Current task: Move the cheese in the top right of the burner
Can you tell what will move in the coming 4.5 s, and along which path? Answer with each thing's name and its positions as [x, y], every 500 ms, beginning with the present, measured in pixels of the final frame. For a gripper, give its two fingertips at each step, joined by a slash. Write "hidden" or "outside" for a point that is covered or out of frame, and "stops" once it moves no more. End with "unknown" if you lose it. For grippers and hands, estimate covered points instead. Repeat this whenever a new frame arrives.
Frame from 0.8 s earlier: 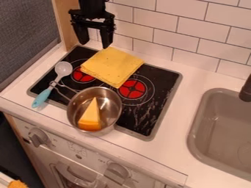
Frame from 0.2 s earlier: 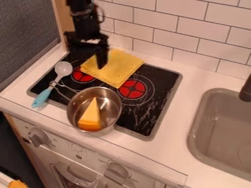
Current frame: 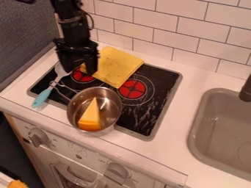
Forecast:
yellow cheese wedge: [90, 117] [90, 117] [92, 117] [91, 113] [90, 108] [97, 99] [137, 77] [151, 70] [150, 73] [148, 76]
black robot gripper: [67, 71]/[90, 75] [61, 94]/[84, 101] [80, 104]/[103, 115] [89, 105]/[108, 116] [92, 99]/[106, 107] [102, 89]/[111, 95] [141, 68]/[149, 73] [151, 55]/[163, 60] [143, 48]/[161, 53] [136, 42]/[160, 47]

